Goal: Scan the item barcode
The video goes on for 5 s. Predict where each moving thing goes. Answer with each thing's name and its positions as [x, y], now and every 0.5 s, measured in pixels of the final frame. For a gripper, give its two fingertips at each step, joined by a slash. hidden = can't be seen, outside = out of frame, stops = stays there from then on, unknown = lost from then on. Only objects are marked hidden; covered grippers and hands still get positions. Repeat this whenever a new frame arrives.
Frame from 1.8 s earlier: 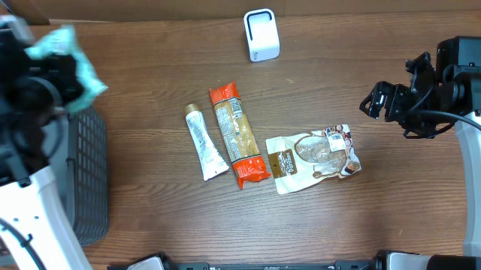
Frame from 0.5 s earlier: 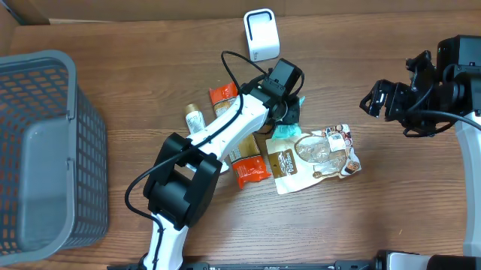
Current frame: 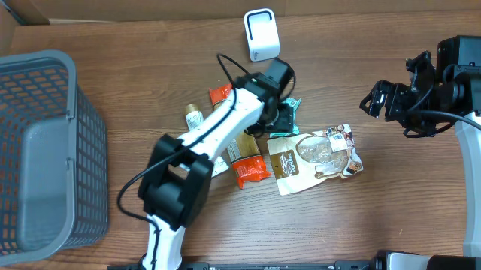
robot's left gripper: [265, 129]/[288, 128] [202, 117]/[229, 111] [157, 137]/[188, 127] [120, 171]/[150, 155] [99, 192]/[125, 170] [87, 205]/[111, 180] [79, 198]/[103, 175] [106, 167]/[137, 154] [154, 134]/[189, 133] [161, 134]/[195, 130] [165, 139]/[197, 133]
robot's right gripper: [361, 106]/[398, 120] [361, 105]/[398, 119] [361, 105]/[398, 119] [361, 106]/[398, 119] [361, 106]/[398, 119] [361, 107]/[398, 119] [361, 105]/[398, 117] [351, 106]/[386, 116] [336, 126]/[369, 136] [332, 147]/[359, 160] [314, 150]/[338, 162]

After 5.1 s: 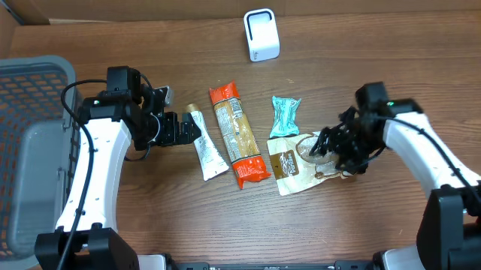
cream and brown snack pouch: [314, 159] [311, 159] [319, 161] [319, 161] [320, 161] [322, 161] [322, 161] [321, 161] [312, 160] [323, 163] [350, 169]
robot's right gripper: [311, 156]/[335, 168] [318, 163]/[342, 176] [324, 144]/[349, 159] [322, 146]/[347, 161] [322, 139]/[348, 154] [321, 139]/[349, 154] [321, 139]/[349, 153] [319, 143]/[346, 156] [323, 154]/[324, 154] [338, 143]/[338, 143] [362, 151]/[362, 151]

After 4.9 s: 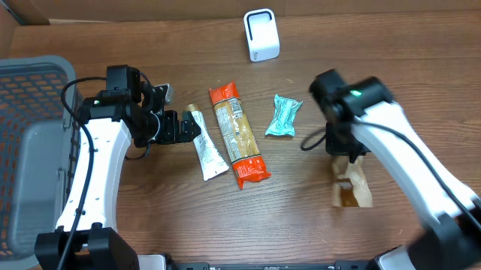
cream and brown snack pouch: [350, 169] [350, 171] [336, 172] [336, 172] [336, 172] [330, 166] [320, 156] [310, 146] [308, 144] [311, 146] [311, 159]
robot's right gripper: [356, 148]/[356, 148] [350, 153]/[356, 151] [306, 139]/[333, 137] [305, 122]/[341, 124] [291, 152]/[325, 145] [309, 162]/[342, 154] [342, 167]/[347, 166] [330, 157]/[330, 157] [320, 123]/[320, 123] [311, 138]/[311, 138] [328, 153]/[332, 154]

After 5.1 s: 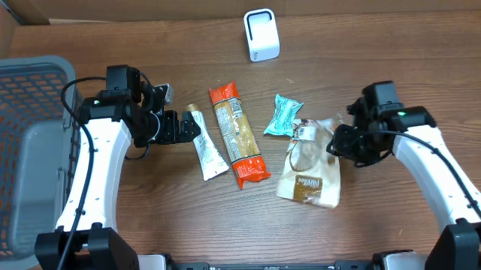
cream and brown snack pouch: [310, 162] [316, 165] [316, 165] [312, 168] [308, 168] [308, 160] [300, 130] [289, 83] [289, 29] [292, 29] [283, 32]
robot's right gripper: [328, 149]/[343, 154] [333, 144]/[357, 154] [326, 140]/[344, 149] [325, 144]/[329, 147] [323, 139]/[326, 143] [326, 116]/[331, 115] [301, 111]/[308, 108] [283, 58]/[291, 54] [277, 17]/[283, 13] [277, 27]/[280, 22] [265, 33]/[268, 28]

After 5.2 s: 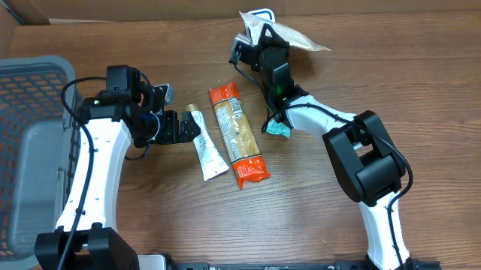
cream and brown snack pouch: [281, 32] [295, 32] [359, 83] [397, 129] [397, 146] stops
robot's right gripper: [266, 33]/[269, 28] [280, 29]/[284, 24] [400, 41]/[409, 42] [431, 110]/[438, 122] [430, 96]/[446, 129] [369, 54]/[392, 76] [342, 60]/[371, 77] [293, 88]/[320, 103] [281, 110]/[287, 113] [281, 97]/[281, 97] [281, 108]/[282, 109]

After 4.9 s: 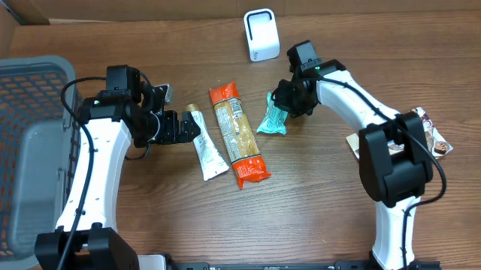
teal packet: [274, 114] [287, 124] [291, 124] [296, 124] [298, 125] [299, 125] [302, 121] [304, 118] [302, 118] [297, 122] [295, 124]
robot's right gripper: [281, 106]/[281, 106] [277, 111]/[297, 117] [295, 82]/[320, 85] [299, 91]/[323, 96] [268, 117]/[284, 121] [262, 139]/[279, 142] [300, 121]/[319, 126] [318, 98]/[341, 102] [305, 112]/[321, 112] [306, 118]/[307, 118] [307, 121]/[307, 121]

